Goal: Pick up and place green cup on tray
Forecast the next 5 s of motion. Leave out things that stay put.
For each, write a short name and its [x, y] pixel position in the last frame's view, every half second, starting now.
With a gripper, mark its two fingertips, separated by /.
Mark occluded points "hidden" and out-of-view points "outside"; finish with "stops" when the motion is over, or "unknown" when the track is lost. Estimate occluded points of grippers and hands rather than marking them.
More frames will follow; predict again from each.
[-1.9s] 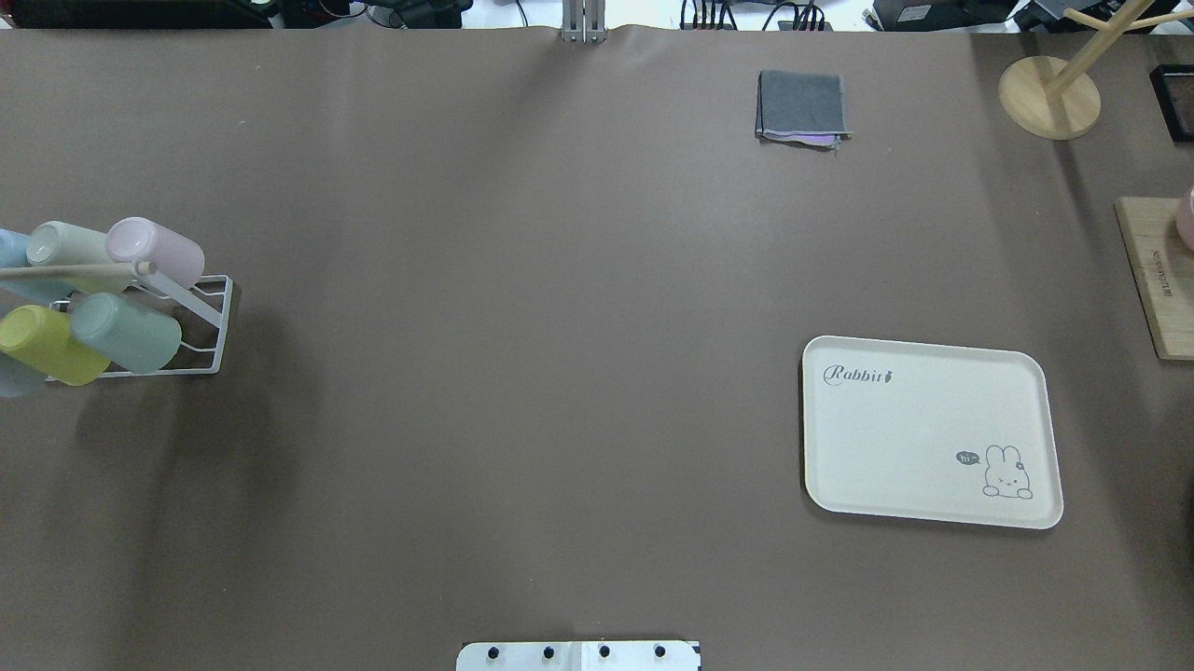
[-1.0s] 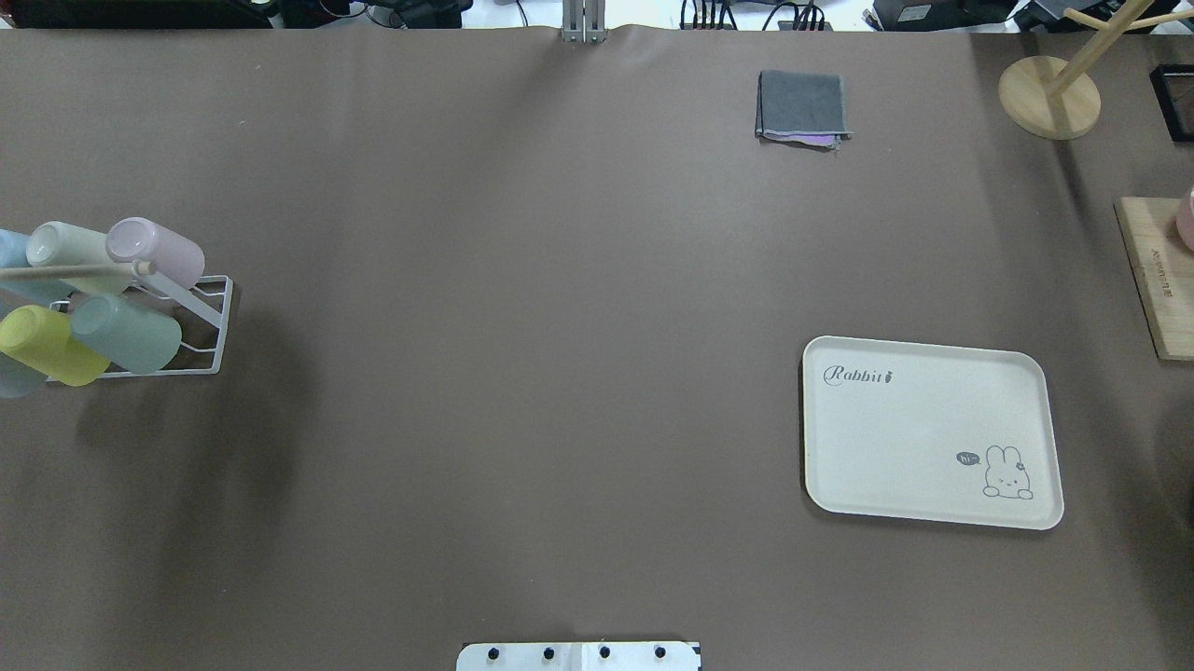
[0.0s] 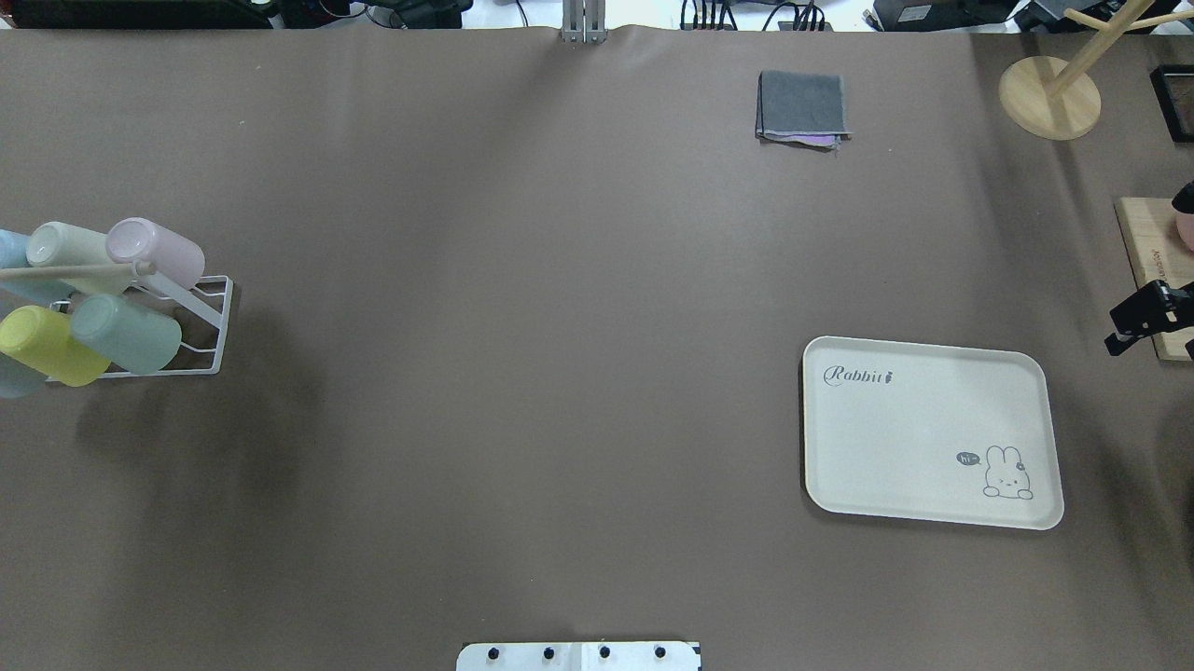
robot's left gripper: outside outside outside/[72, 335] [60, 396]/[149, 400] [108, 440]/[196, 461] [132, 479]/[206, 526] [136, 486]/[173, 562] [150, 509]/[151, 593] [153, 484]/[113, 564] [167, 477]/[97, 536] [181, 473]/[94, 509]
robot's right gripper: [1111, 350]/[1186, 354] [1069, 366]/[1142, 367] [1050, 378]/[1123, 377] [1050, 390]/[1120, 392] [1037, 405]/[1097, 406] [1034, 417]/[1080, 416] [1033, 424]/[1078, 423] [1038, 428]/[1075, 427] [1040, 429]/[1073, 428] stops

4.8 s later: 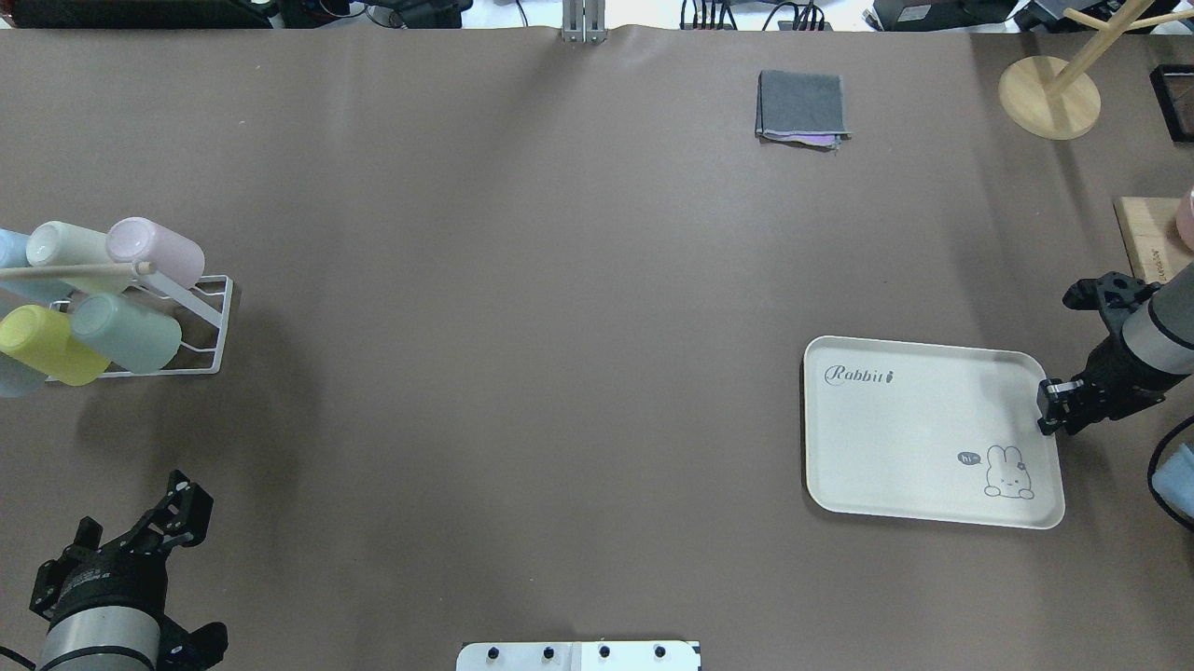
white rabbit tray: [931, 432] [933, 434] [936, 436] [938, 438] [934, 431] [932, 427] [931, 424] [905, 409] [832, 395] [729, 389] [651, 393]
robot's left gripper: [178, 477]/[96, 520] [181, 458]/[91, 488] [154, 439]/[66, 469] [141, 442]/[56, 472] [142, 440]/[58, 469] [145, 436]/[61, 464] [154, 429]/[72, 456] [144, 399]/[64, 428] [150, 378]/[74, 407] [155, 368]/[82, 398] [152, 364]/[80, 394]
robot's right gripper: [1043, 429]/[1066, 428] [1048, 428]/[1060, 428] [1052, 428]/[1056, 428] [1051, 427]/[1055, 427] [1052, 420]/[1056, 420] [1054, 411]/[1058, 412] [1057, 411]/[1060, 411] [1040, 402]/[1043, 403] [960, 374]/[963, 374] [848, 367]/[851, 368] [770, 360]/[773, 360]

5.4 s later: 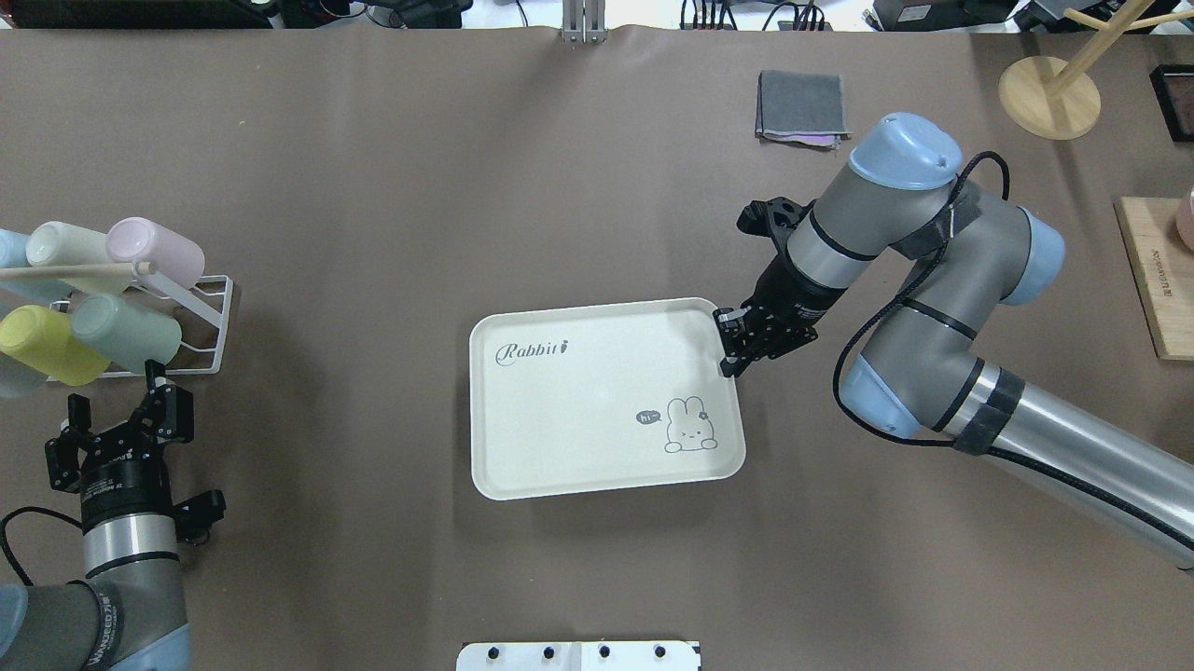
white rabbit tray: [604, 399] [538, 401] [507, 393] [497, 390] [494, 391] [495, 400] [502, 403] stops
robot's left gripper: [154, 363]/[82, 395] [158, 367]/[86, 401] [138, 344]/[67, 381] [131, 329]/[61, 369] [145, 330]/[79, 370] [148, 331]/[82, 373] [142, 336]/[79, 381] [133, 330]/[71, 378] [141, 328]/[81, 375] [157, 323]/[96, 368] [156, 321]/[92, 364]
robot's right gripper: [725, 371]/[729, 371] [662, 375]/[665, 376] [633, 372]/[636, 372] [625, 375]/[629, 375] [619, 382]/[623, 382] [624, 390]/[628, 390] [626, 387]/[635, 388] [630, 342]/[689, 355] [716, 289]/[777, 300] [815, 285]/[874, 289] [887, 266]/[946, 274]

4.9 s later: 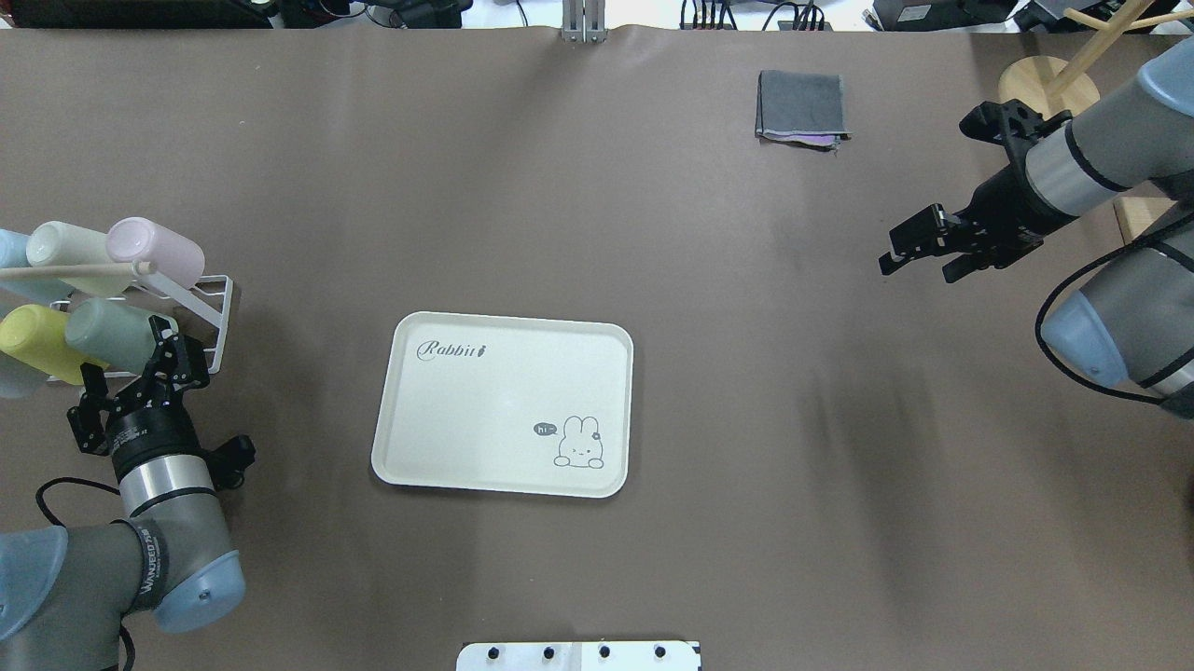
green cup: [123, 335] [120, 335] [117, 335] [116, 335] [115, 336] [108, 337] [104, 338] [104, 342] [103, 342] [103, 339] [99, 333]
robot's left gripper: [157, 321]/[93, 364] [149, 322]/[82, 364] [143, 322]/[76, 365] [142, 322]/[76, 365] [142, 319]/[75, 362] [135, 312]/[69, 356] [133, 313]/[72, 355] [132, 314]/[79, 352] [130, 315]/[82, 349] stops
robot's right gripper: [880, 270]/[939, 277] [950, 245]/[1007, 256] [1025, 263]/[1082, 270] [1117, 257]/[1184, 265] outside outside outside stops

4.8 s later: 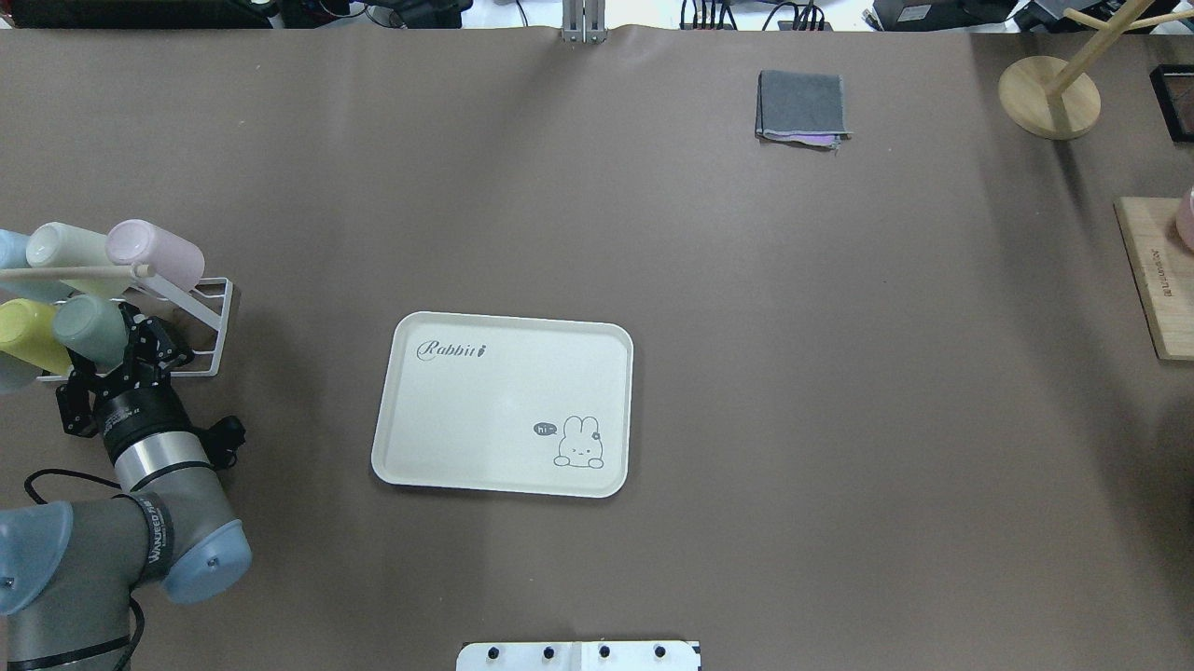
green cup: [101, 335] [97, 330] [97, 327] [102, 323] [101, 315] [93, 305] [81, 296] [68, 286] [49, 270] [45, 260] [61, 255]
robot's left gripper: [126, 309]/[78, 344] [122, 303]/[73, 339] [122, 301]/[74, 337] [130, 298]/[81, 334] [131, 292]/[81, 328] [123, 278]/[72, 315] [114, 271]/[61, 309] [99, 262]/[46, 302] [79, 245]/[24, 287] [73, 239]/[20, 283] [88, 225]/[41, 271]

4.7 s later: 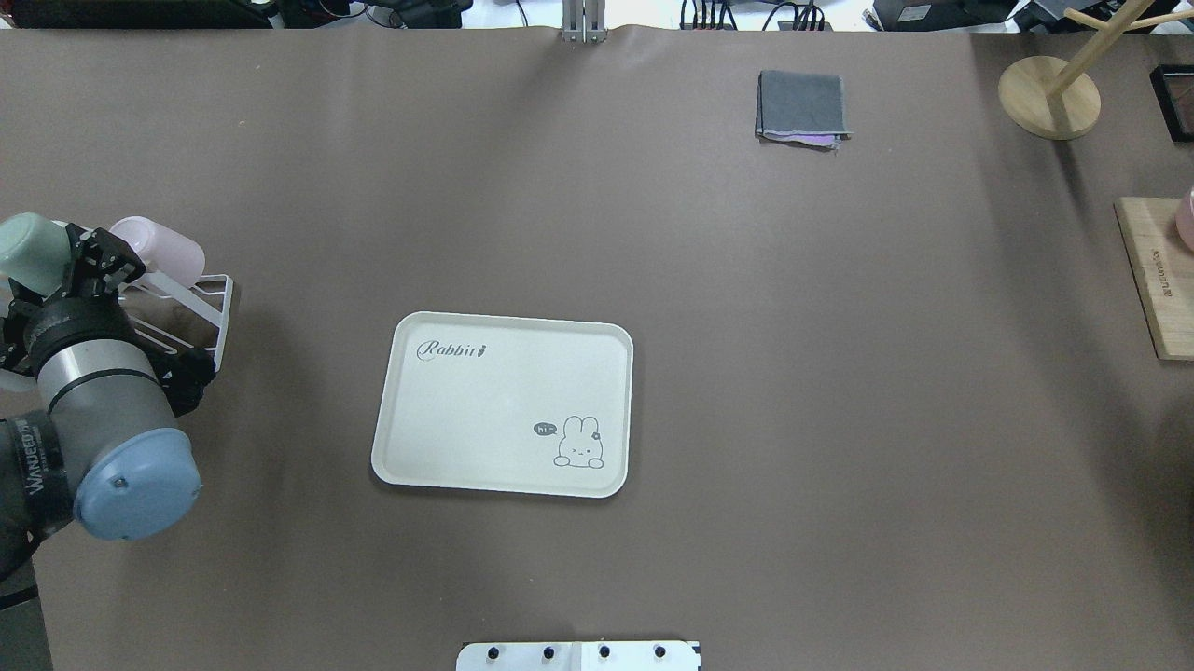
green cup: [45, 257] [70, 253] [95, 250] [131, 259] [189, 285] [260, 319] [325, 334] [373, 338] [396, 336] [419, 346] [442, 356]
robot's left gripper: [76, 234]/[24, 279] [99, 218]/[54, 265] [116, 211]/[84, 260] [131, 228]/[123, 281] [179, 245]/[191, 298] [231, 308]/[276, 347] [299, 334]/[353, 362] [353, 333]/[407, 356] [374, 332]/[428, 353] [400, 333]/[454, 351] [419, 349]/[474, 362]

